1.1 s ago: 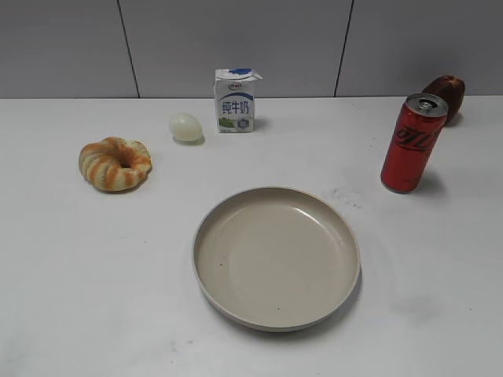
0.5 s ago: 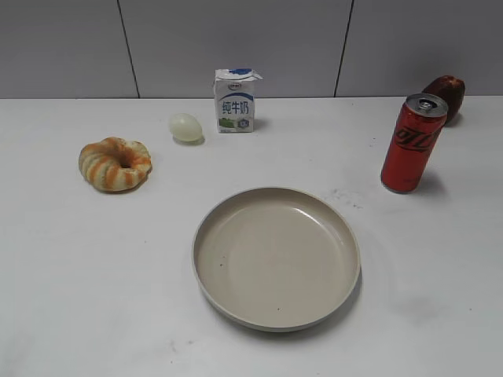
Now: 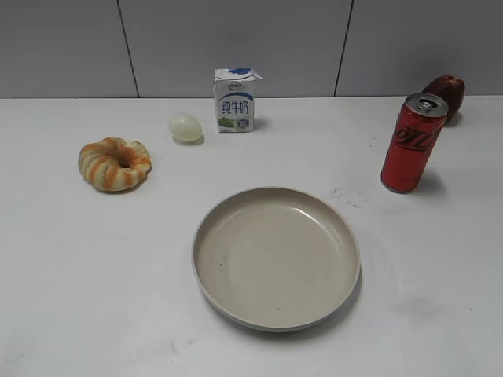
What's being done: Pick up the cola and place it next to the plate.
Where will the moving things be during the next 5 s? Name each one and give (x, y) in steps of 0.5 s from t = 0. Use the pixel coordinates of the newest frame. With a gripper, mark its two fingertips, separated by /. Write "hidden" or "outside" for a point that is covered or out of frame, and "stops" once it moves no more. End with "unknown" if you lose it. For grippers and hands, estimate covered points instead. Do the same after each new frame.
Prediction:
red cola can: (413, 144) (413, 144) (413, 144) (413, 144) (415, 144) (424, 133) (420, 147) (406, 191) (398, 212) (396, 214) (395, 216)
black robot gripper: outside outside (415, 83)/(470, 83) (398, 109)/(451, 107) (396, 128)/(448, 124) (404, 115)/(456, 109) (399, 130)/(453, 123) (383, 178)/(439, 170) (375, 195)/(431, 187) (372, 188)/(428, 180) (388, 151)/(444, 145)

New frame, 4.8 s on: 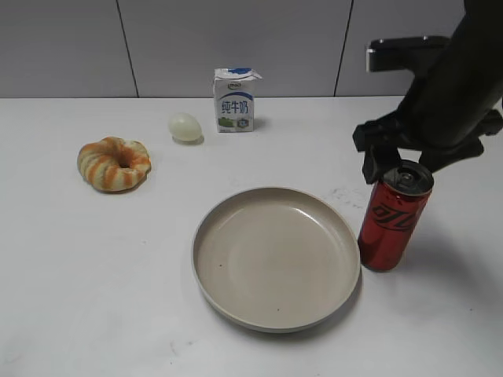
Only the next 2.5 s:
black robot gripper: (369, 183)/(425, 176) (427, 83)/(484, 78) outside outside outside outside

